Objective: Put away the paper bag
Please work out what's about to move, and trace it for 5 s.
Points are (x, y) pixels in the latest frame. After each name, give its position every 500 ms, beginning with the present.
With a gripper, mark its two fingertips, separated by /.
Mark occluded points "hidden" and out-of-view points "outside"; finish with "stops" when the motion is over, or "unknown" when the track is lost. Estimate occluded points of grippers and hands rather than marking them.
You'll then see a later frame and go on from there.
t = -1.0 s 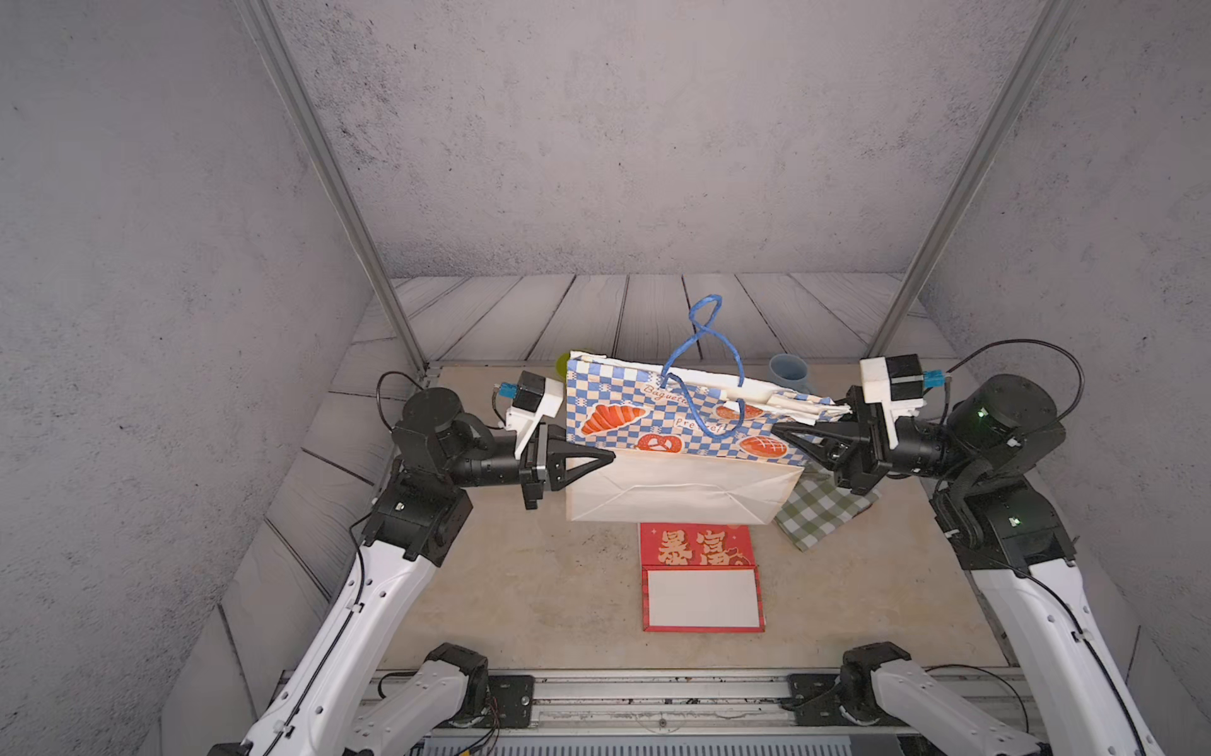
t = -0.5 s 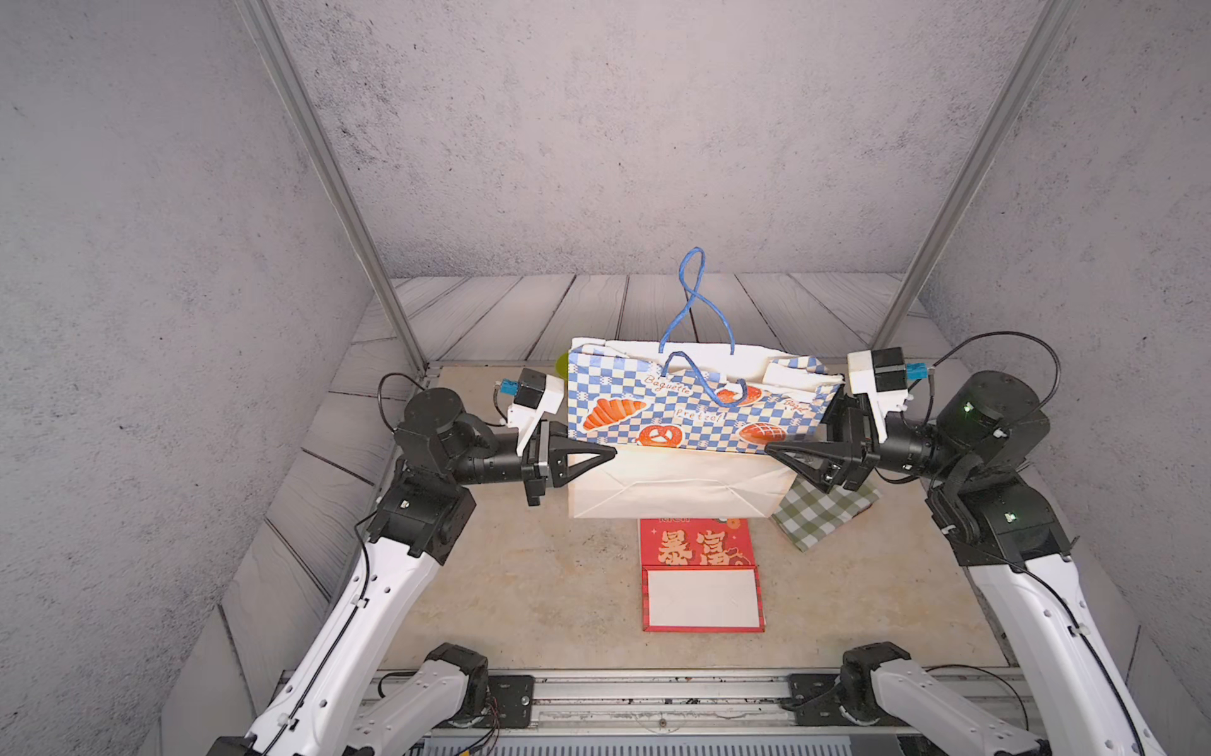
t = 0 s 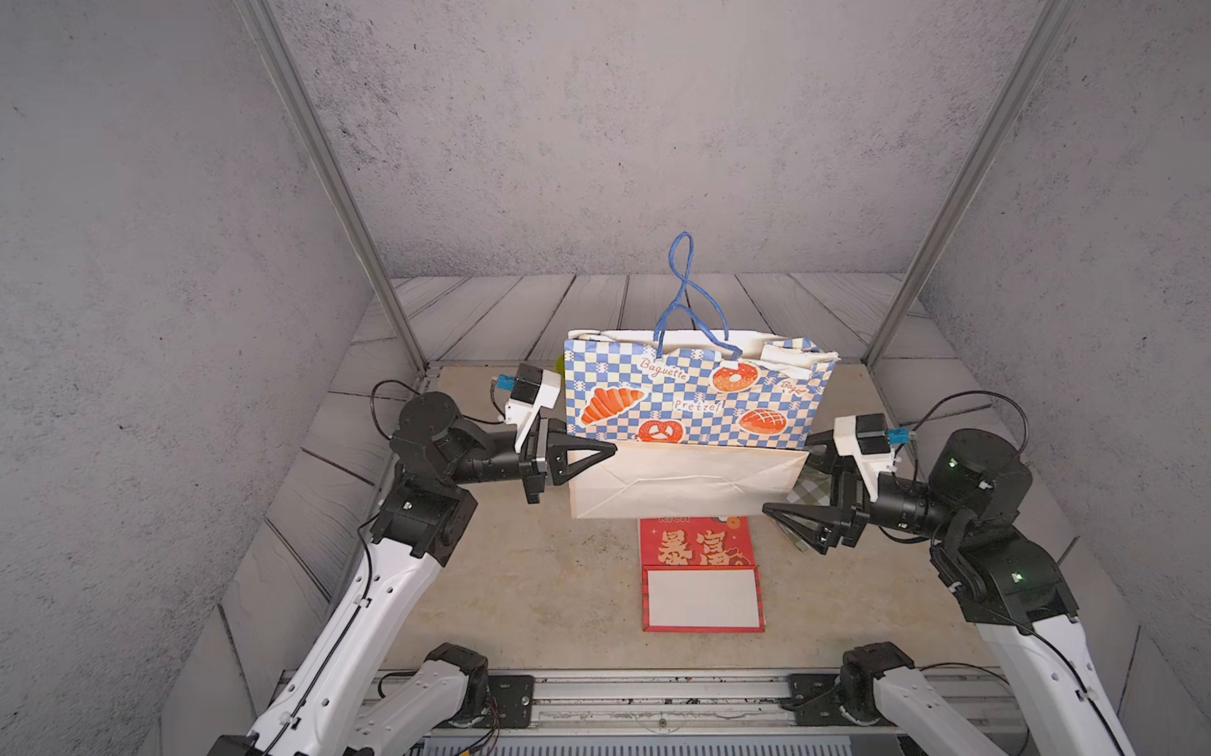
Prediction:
blue checkered paper bag with pastry print: (693, 423) (704, 427) (736, 457) (744, 511) (725, 533) (721, 538) (722, 545) stops
robot's left gripper: (614, 445)/(614, 447) (624, 445)/(624, 446) (626, 442)/(636, 467) (590, 458)/(625, 463) (590, 458)/(625, 461) (598, 463)/(630, 463) (595, 459)/(625, 450) (538, 466)/(572, 443) (438, 475)/(484, 454) (455, 478)/(502, 471) (453, 466)/(500, 459)
robot's right gripper: (763, 500)/(774, 445) (759, 476)/(761, 451) (770, 470)/(771, 469) (777, 517)/(778, 517) (748, 521)/(749, 521) (753, 525)/(756, 527) (756, 534)/(782, 546) (775, 522)/(820, 535) (813, 476)/(863, 487) (790, 473)/(836, 477) (788, 462)/(834, 464)

